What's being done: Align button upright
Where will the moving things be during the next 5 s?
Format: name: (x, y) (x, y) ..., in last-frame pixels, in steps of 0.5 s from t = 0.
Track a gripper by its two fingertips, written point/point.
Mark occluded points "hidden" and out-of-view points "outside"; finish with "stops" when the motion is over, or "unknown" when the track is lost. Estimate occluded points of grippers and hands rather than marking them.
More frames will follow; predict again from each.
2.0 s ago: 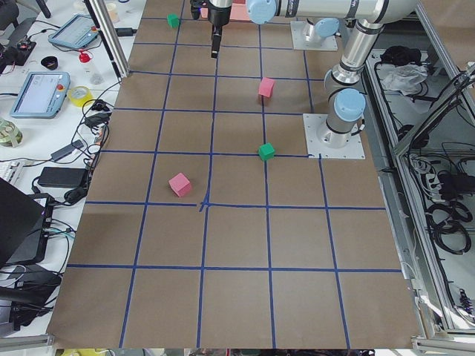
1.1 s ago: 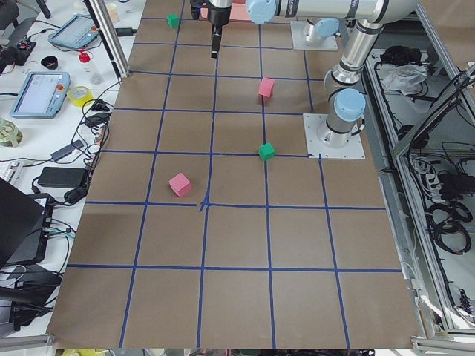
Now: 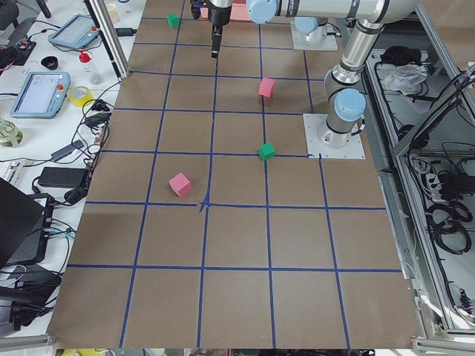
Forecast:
robot's right gripper: outside outside outside (225, 0)/outside (224, 4)/outside (224, 5)/outside (221, 7)/outside (220, 7)/(222, 0) (222, 8)/(223, 1) (224, 10)/(226, 3) (225, 11)/(226, 5)

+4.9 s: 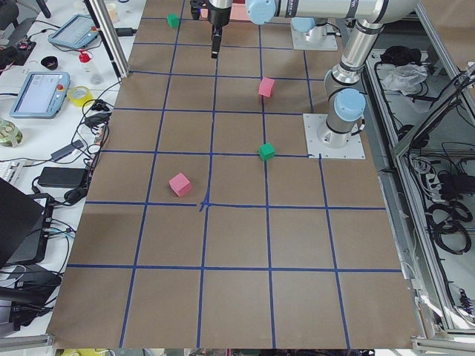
yellow-capped push button: hidden hidden hidden hidden hidden hidden hidden (211, 53) (213, 59) (215, 67) (218, 74)
robot's right gripper: (225, 11)/(226, 4) (226, 10)/(226, 6) (224, 5)/(225, 2) outside outside outside (207, 17)/(207, 13) (208, 45)/(207, 41) (210, 70)/(209, 66) (213, 78)/(212, 73) (216, 80)/(215, 76)

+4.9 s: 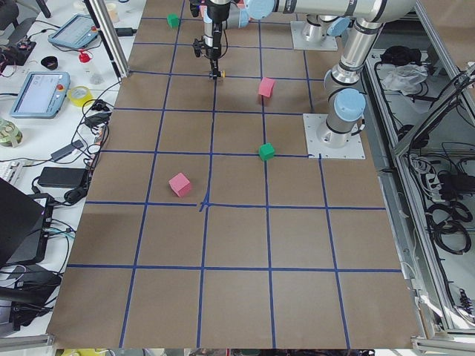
robot's left gripper: (215, 54)/(215, 38) (216, 55)/(216, 39) (221, 57)/(219, 41) (230, 60)/(228, 45) (235, 70)/(233, 55) (229, 79)/(229, 65) (220, 83)/(219, 70) (222, 80)/(222, 67) (222, 82)/(222, 70) (222, 84)/(222, 73) (221, 83)/(221, 77)
robot's right gripper: (215, 80)/(214, 75) (217, 81)/(216, 76) (216, 76)/(214, 66) (213, 48)/(212, 39) (223, 13)/(222, 4) outside stops

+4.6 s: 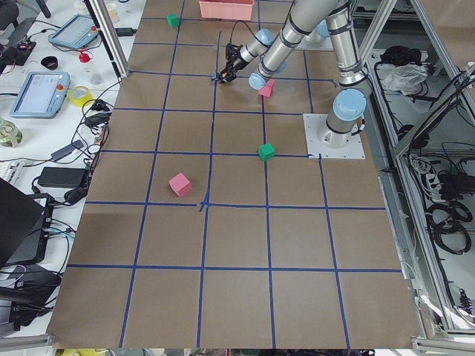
yellow-capped push button: (218, 76) (213, 73) (208, 70) (204, 69) (200, 68) hidden hidden hidden hidden hidden (210, 70)
robot's left gripper: (221, 83)/(222, 75) (221, 82)/(221, 77) (214, 76)/(214, 72) (207, 77)/(205, 72) (207, 69)/(203, 65) (210, 69)/(204, 66) (213, 68)/(208, 66) (216, 68)/(210, 66) (217, 70)/(209, 66) (215, 70)/(201, 63) (208, 65)/(195, 53)

